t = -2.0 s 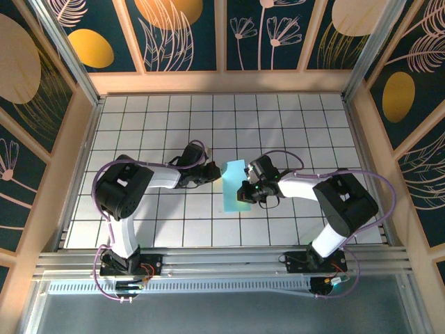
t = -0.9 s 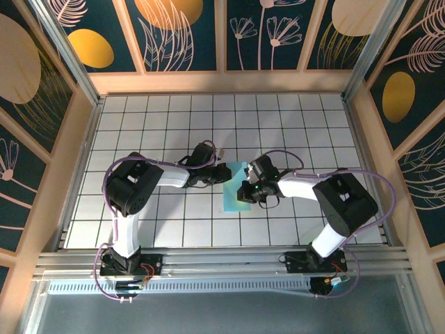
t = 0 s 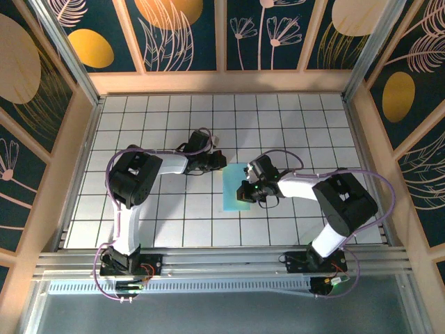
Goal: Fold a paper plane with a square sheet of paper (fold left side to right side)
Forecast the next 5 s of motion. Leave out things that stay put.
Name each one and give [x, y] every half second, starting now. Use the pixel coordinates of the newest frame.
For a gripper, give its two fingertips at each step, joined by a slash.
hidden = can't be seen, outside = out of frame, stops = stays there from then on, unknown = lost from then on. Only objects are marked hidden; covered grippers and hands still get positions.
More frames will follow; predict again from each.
robot's left gripper: [225, 163]/[225, 163] [217, 155]/[217, 155] [226, 178]/[226, 178] [226, 184]/[226, 184] stops
robot's right gripper: [239, 199]/[239, 199] [239, 199]/[239, 199] [239, 199]/[239, 199] [238, 199]/[238, 199] [244, 188]/[251, 191] [249, 204]/[255, 207] [247, 204]/[251, 207] [247, 205]/[252, 208] [245, 205]/[250, 207] [243, 204]/[248, 206] [244, 201]/[249, 204]

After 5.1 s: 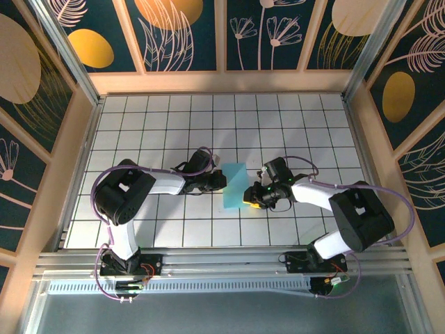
robot's left gripper: [226, 184]/[226, 184] [226, 184]/[226, 184] [226, 184]/[226, 184] [226, 184]/[226, 184] [226, 184]/[226, 184] [222, 181]/[226, 180] [234, 188]/[246, 194] [244, 196]/[257, 208] [242, 199]/[247, 204] [244, 200]/[244, 200] [239, 200]/[239, 200]
robot's right gripper: [244, 201]/[248, 203] [245, 202]/[248, 204] [244, 200]/[248, 202] [241, 194]/[245, 196] [240, 184]/[244, 186] [242, 184]/[242, 184] [242, 185]/[242, 185] [242, 185]/[242, 185] [242, 185]/[242, 185] [244, 174]/[250, 178] [261, 187]/[262, 188]

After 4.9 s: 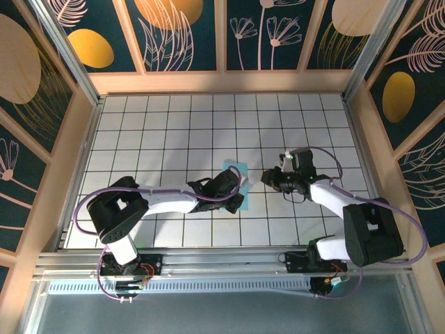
robot's left gripper: [240, 200]/[240, 200] [242, 198]/[242, 198] [240, 196]/[240, 196] [232, 193]/[232, 193] [228, 192]/[228, 192] [227, 190]/[227, 190] [227, 187]/[227, 187] [227, 188]/[227, 188] [226, 188]/[226, 188] [226, 189]/[226, 189] [224, 191]/[224, 191]
robot's right gripper: [260, 179]/[263, 181] [247, 203]/[247, 203] stops

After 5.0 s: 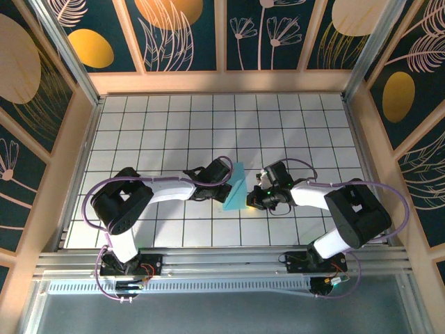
robot's right gripper: [247, 205]/[247, 205] [247, 205]/[247, 205] [247, 205]/[247, 205] [247, 205]/[247, 205] [247, 205]/[247, 205] [247, 204]/[247, 204] [245, 193]/[245, 193] [232, 189]/[232, 189] [233, 190]/[233, 190] [235, 193]/[235, 193] [236, 193]/[236, 193]

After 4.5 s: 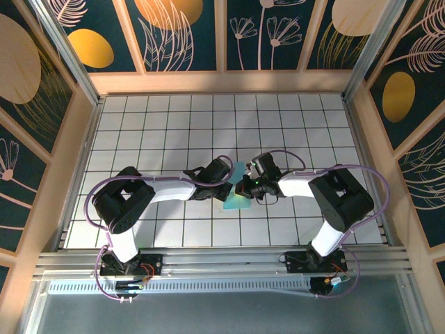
robot's left gripper: [225, 189]/[226, 189] [222, 187]/[226, 189] [225, 184]/[229, 185] [231, 199]/[233, 199] [230, 203]/[232, 203] [228, 205]/[230, 205] stops

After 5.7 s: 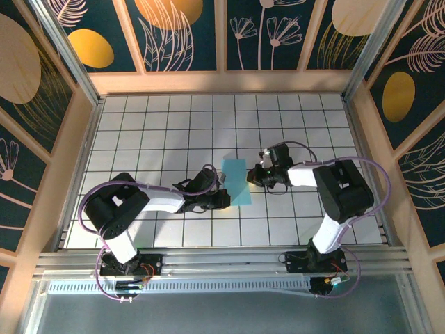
robot's left gripper: [229, 203]/[229, 203] [229, 203]/[229, 203] [229, 203]/[229, 203] [234, 196]/[234, 196] [235, 196]/[235, 196] [231, 199]/[231, 199] [227, 204]/[227, 204] [221, 209]/[221, 209] [207, 187]/[213, 186] [220, 181]/[224, 180] [224, 182]/[225, 181]
robot's right gripper: [247, 180]/[247, 180] [252, 168]/[252, 169] [239, 185]/[239, 185] [238, 185]/[239, 185] [238, 185]/[239, 185] [238, 185]/[238, 185] [238, 185]/[238, 185] [237, 184]/[237, 184] [243, 161]/[253, 166] [252, 170]/[263, 179] [252, 170]/[263, 178]

